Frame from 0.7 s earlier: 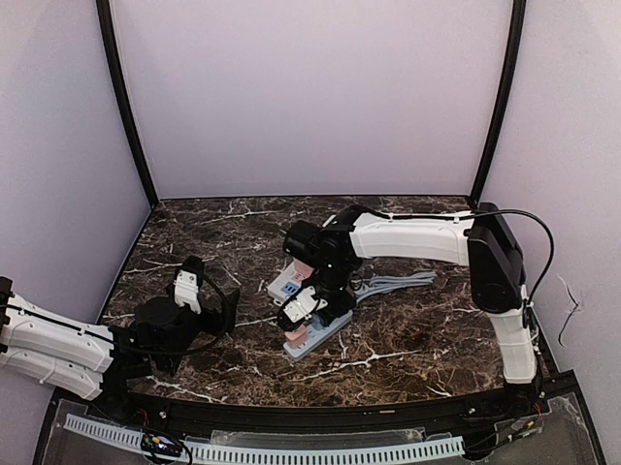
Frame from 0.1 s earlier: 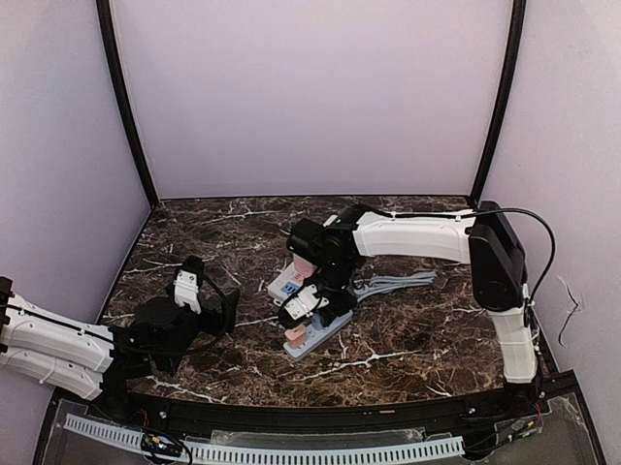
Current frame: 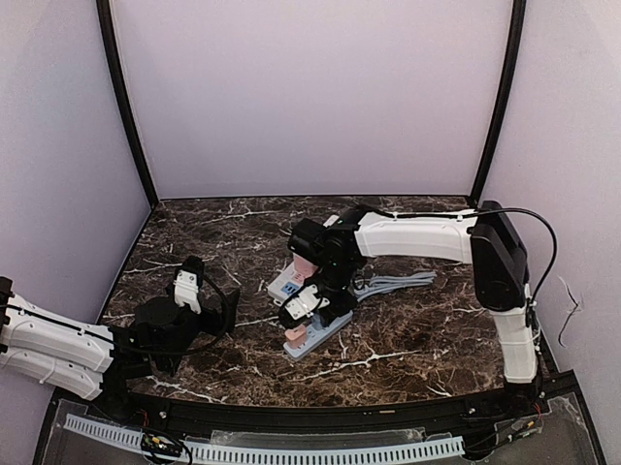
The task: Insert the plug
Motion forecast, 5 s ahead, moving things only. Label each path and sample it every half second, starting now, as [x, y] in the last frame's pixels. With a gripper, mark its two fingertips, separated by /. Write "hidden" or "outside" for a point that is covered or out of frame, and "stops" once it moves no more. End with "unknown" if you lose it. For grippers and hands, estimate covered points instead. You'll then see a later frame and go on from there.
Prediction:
robot's left gripper: [200, 279]/[239, 291] [200, 279]/[239, 291] [200, 279]/[239, 291] [199, 277]/[238, 288] [194, 274]/[234, 285] [176, 250]/[218, 258] [138, 239]/[178, 241] [133, 250]/[169, 253] [128, 253]/[162, 252] stops
robot's right gripper: [325, 326]/[319, 319] [337, 344]/[316, 313] [337, 325]/[316, 288] [339, 301]/[324, 256] [354, 290]/[357, 240] [365, 272]/[389, 235] [415, 242]/[448, 229] [451, 248]/[486, 243] [455, 242]/[489, 239] stops

